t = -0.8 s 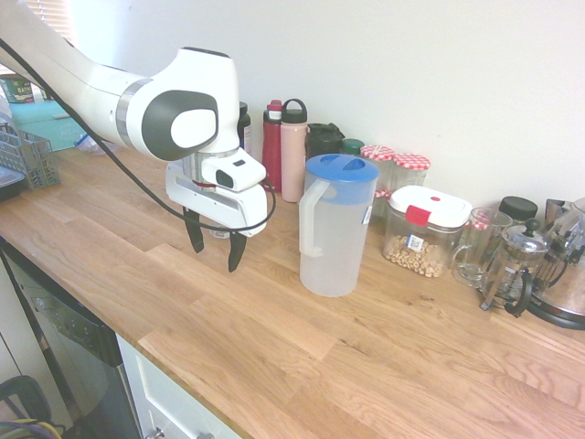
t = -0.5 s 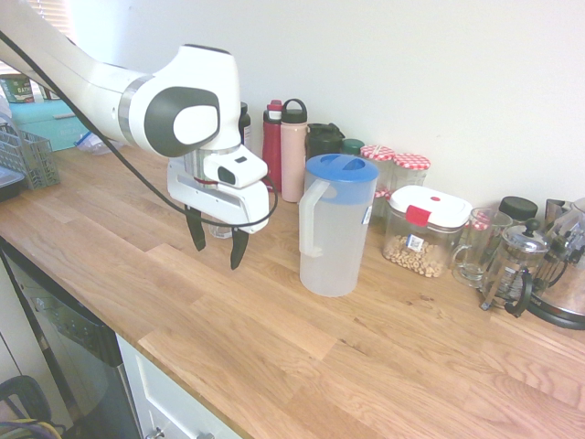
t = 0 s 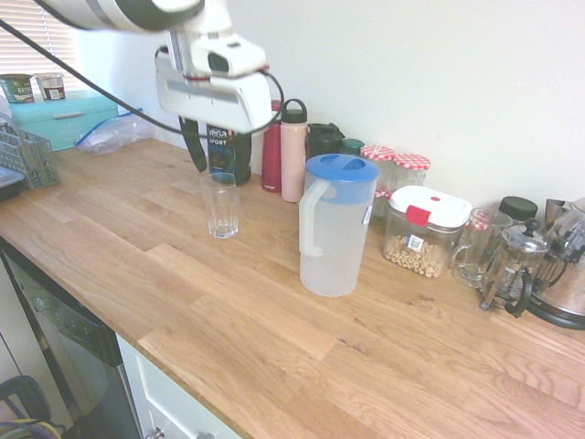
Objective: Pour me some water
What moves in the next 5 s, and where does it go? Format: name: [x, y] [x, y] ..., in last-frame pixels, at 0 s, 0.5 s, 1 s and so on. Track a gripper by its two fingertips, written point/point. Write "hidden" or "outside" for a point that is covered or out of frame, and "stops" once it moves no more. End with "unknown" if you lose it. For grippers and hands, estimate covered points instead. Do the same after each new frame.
clear pitcher with blue lid: [335, 225] [335, 225] [335, 225] [335, 225] [335, 225] [328, 223] [321, 207] [282, 177] [231, 155] [223, 163] [238, 179]
gripper: [241, 172]/[206, 160] [314, 161]/[269, 148] [335, 199]/[291, 185] [329, 222]/[286, 206] [320, 218]/[294, 209] [308, 218]/[298, 214] [307, 205]/[303, 204] [272, 156]/[267, 155] [229, 134]/[224, 134] [228, 139]/[223, 140] [243, 158]/[239, 159]

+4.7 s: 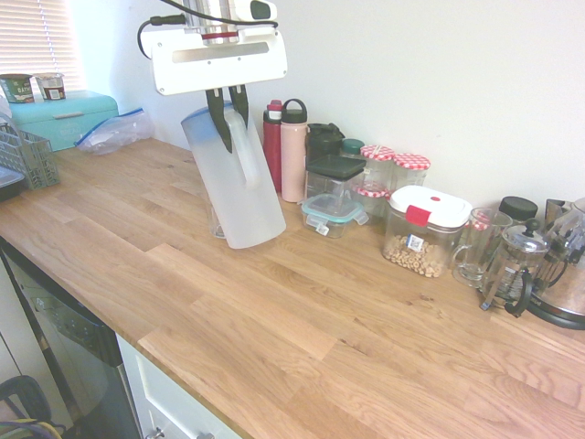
clear pitcher with blue lid: [233, 174] [241, 183] [250, 193] [257, 195] [260, 197] [261, 185] [267, 144] [296, 185] [318, 203] [339, 216] [356, 228]
gripper: [240, 145]/[236, 146] [250, 173]/[246, 174] [250, 170]/[246, 171] [250, 153]/[247, 155] [254, 156]/[251, 158] [257, 148]/[253, 150] [267, 113]/[262, 114] [285, 170]/[281, 170] [310, 180]/[306, 179] [331, 205]/[328, 203] [321, 213]/[318, 211]

